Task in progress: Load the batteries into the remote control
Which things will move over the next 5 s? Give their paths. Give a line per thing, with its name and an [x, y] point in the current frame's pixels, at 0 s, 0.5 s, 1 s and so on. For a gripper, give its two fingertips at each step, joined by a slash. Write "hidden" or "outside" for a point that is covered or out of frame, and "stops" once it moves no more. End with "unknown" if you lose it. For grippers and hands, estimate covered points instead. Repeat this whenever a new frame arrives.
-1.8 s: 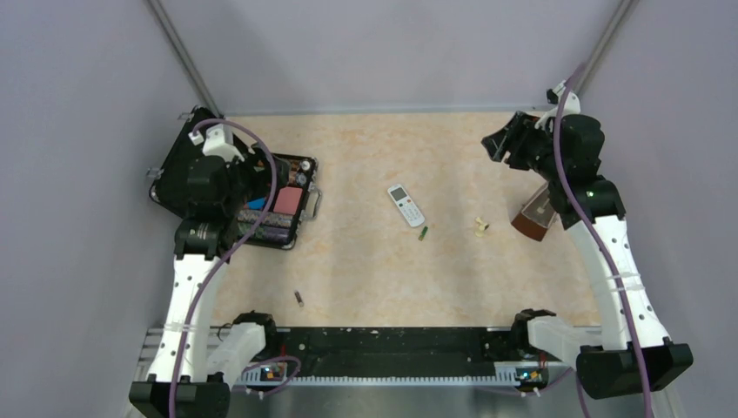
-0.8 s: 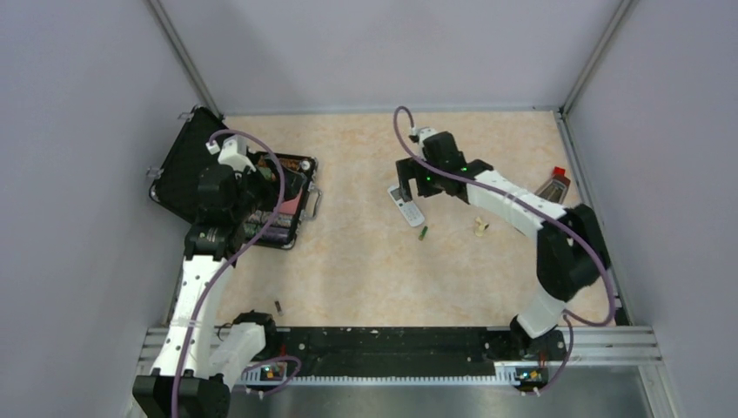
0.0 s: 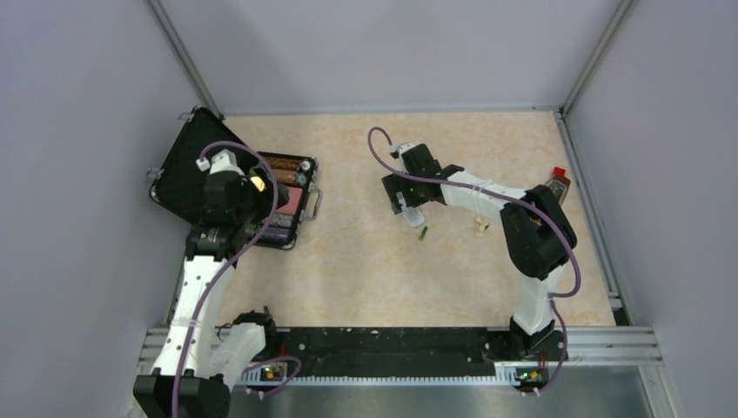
white remote control: [406, 206] [406, 206] [405, 206] [398, 208] [369, 185] [348, 167] [340, 167] [337, 176] [336, 183] [335, 199] [342, 220]
robot's left gripper: [258, 206]/[285, 189] [241, 238]/[267, 216] [241, 245]/[267, 224] [259, 235]/[284, 218] [288, 206]/[309, 196] [309, 176]/[319, 169] [330, 168]/[335, 160] [334, 163]/[337, 153] [338, 165]/[339, 158] [331, 183]/[337, 174] [314, 211]/[324, 200]
robot's right gripper: [393, 208]/[419, 196] [389, 211]/[414, 199] [389, 216]/[413, 205] [391, 217]/[404, 212] [364, 197]/[375, 195] [346, 172]/[350, 178] [340, 172]/[340, 180] [336, 179]/[337, 188] [336, 186]/[338, 193] [337, 194]/[349, 206] [357, 207]/[378, 210]

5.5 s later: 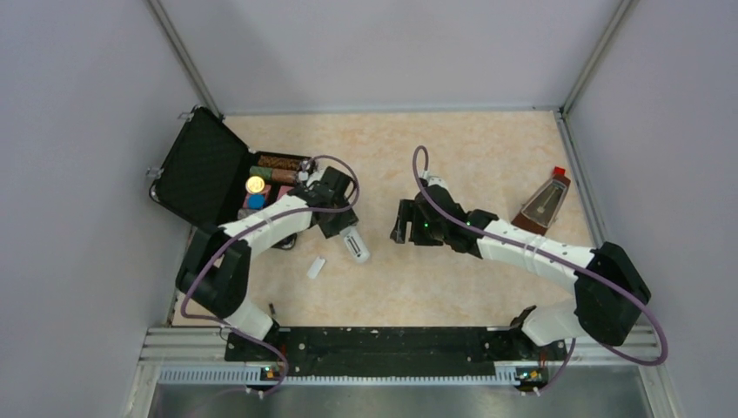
robot's left gripper: [340, 231]/[353, 224] [345, 236]/[359, 228] [336, 240]/[357, 230] [296, 252]/[314, 242] [274, 293]/[283, 285] [271, 299]/[284, 286] [267, 301]/[279, 289] [265, 293]/[277, 280] [228, 239]/[238, 222] [184, 249]/[192, 229] [181, 256]/[188, 237]
robot's right gripper: [392, 235]/[415, 237] [400, 240]/[423, 242] [401, 239]/[425, 241] [396, 242]/[418, 243] [390, 241]/[412, 242] [391, 239]/[412, 241] [391, 240]/[413, 242] [385, 240]/[405, 241] [301, 264]/[318, 253] [257, 304]/[269, 287] [265, 309]/[273, 296]

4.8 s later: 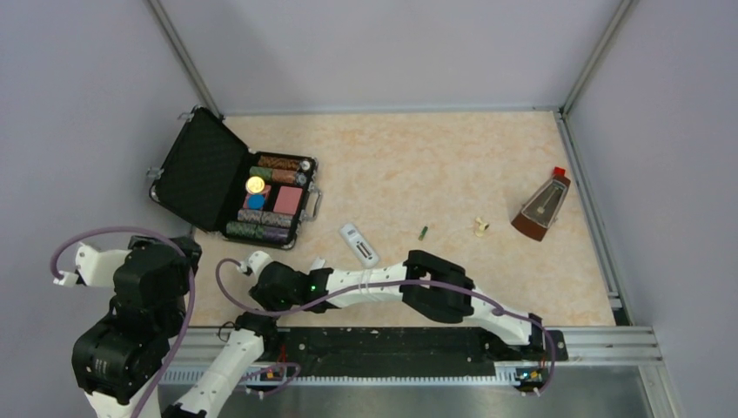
black battery: hidden hidden hidden hidden hidden [379, 242] [375, 246] [367, 249] stops
robot's left gripper: [179, 256]/[186, 237] [181, 256]/[189, 237] [183, 255]/[191, 236] [196, 247]/[205, 228] [250, 213]/[263, 198] [297, 217]/[309, 204] [322, 230]/[335, 219] [331, 233]/[343, 222] stops
robot's right gripper: [265, 308]/[274, 296] [267, 309]/[276, 296] [273, 305]/[275, 302] [306, 290]/[307, 289] [352, 241]/[353, 241] [374, 237]/[375, 236] [371, 243]/[372, 243] [363, 246]/[364, 246] stops

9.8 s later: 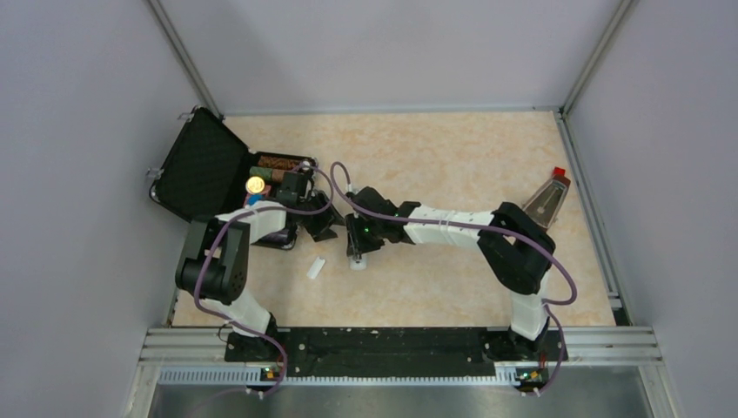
robot's left gripper: [337, 235]/[348, 224] [336, 227]/[347, 218] [344, 223]/[356, 215] [345, 221]/[357, 214] [346, 223]/[358, 216] [347, 223]/[359, 217] [347, 225]/[360, 218] [342, 208]/[355, 200] [299, 193]/[311, 180] [288, 200]/[298, 186] [297, 207]/[307, 194]
robot's right gripper: [348, 253]/[354, 252] [363, 250]/[367, 247] [356, 257]/[360, 251] [349, 255]/[352, 249] [353, 261]/[355, 255] [353, 260]/[355, 256] [354, 263]/[360, 252] [348, 240]/[367, 228] [346, 241]/[370, 235] [351, 251]/[369, 245] [360, 258]/[371, 249]

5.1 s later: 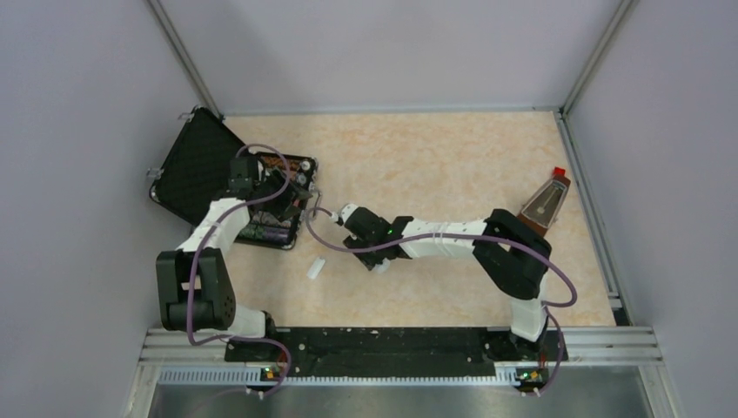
robot's left gripper: [300, 209]/[310, 195] [312, 215]/[321, 202] [320, 218]/[330, 205] [327, 223]/[338, 212] [345, 243]/[357, 232] [350, 252]/[362, 237] [352, 258]/[364, 242] stops
robot's right gripper: [366, 259]/[375, 249] [387, 263]/[388, 249] [388, 265]/[387, 242] [392, 212]/[399, 208] [392, 251]/[402, 250] [393, 250]/[403, 249] [391, 248]/[399, 247] [393, 252]/[403, 251] [394, 254]/[403, 253] [390, 252]/[405, 251] [392, 248]/[404, 246]

